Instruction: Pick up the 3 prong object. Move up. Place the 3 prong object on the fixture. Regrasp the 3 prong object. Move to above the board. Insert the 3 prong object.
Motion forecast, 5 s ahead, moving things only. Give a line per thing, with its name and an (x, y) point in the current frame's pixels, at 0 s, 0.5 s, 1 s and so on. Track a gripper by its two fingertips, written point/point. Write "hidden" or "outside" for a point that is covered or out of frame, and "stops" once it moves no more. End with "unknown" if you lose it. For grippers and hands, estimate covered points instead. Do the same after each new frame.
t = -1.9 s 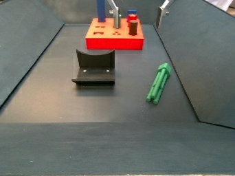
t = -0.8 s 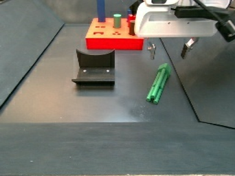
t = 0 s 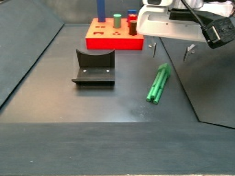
green three-prong object: (159, 82) (159, 82) (159, 82) (159, 82) (158, 82) (157, 82) (154, 81) (155, 79) (157, 73) (159, 64) (163, 48)
gripper: (155, 56)/(182, 60) (155, 62)/(181, 66) (154, 66)/(180, 70) (150, 66)/(175, 70) (144, 69)/(168, 74) (145, 70)/(169, 75) (151, 71)/(162, 73) (152, 70)/(162, 72) (153, 66)/(164, 68) (155, 56)/(167, 58) (157, 42)/(170, 44)

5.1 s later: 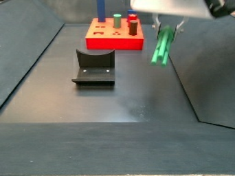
green three-prong object: (163, 45) (169, 25) (157, 22) (145, 20) (133, 19) (120, 22) (108, 24) (99, 26) (98, 26) (98, 48) (98, 52)
gripper: (158, 39)/(171, 41) (163, 20)/(177, 22) (152, 16)/(166, 17) (136, 15)/(149, 15) (122, 14)/(135, 15) (110, 13)/(123, 14) (100, 12)/(114, 13) (92, 11)/(105, 10) (90, 10)/(104, 10) (92, 31)/(104, 31) (92, 38)/(103, 38)

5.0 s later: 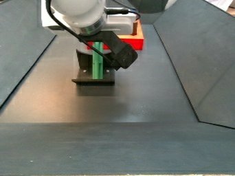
gripper: (92, 38)/(103, 38) (87, 38)/(108, 38) (81, 21)/(109, 22) outside outside outside outside outside outside outside (78, 10)/(108, 7)

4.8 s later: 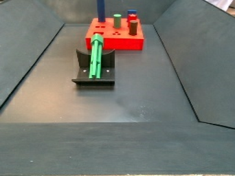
green three-prong object: (96, 56) (96, 56) (95, 56) (94, 52) (89, 36) hidden hidden hidden hidden hidden hidden
gripper: outside (80, 24)/(108, 22) (82, 43)/(108, 42) (89, 48)/(101, 47) (82, 24)/(96, 25) outside outside outside outside outside outside

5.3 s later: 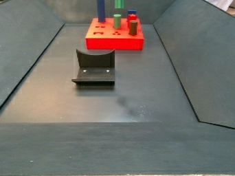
green three-prong object: (119, 1) (123, 1) (122, 2) (122, 3) (121, 6) (120, 8) (118, 10) (114, 11) (112, 13) (115, 15) (117, 17)
gripper: outside outside outside outside outside outside outside outside (106, 2)/(113, 0) (107, 4)/(113, 2) (112, 8)/(117, 6)

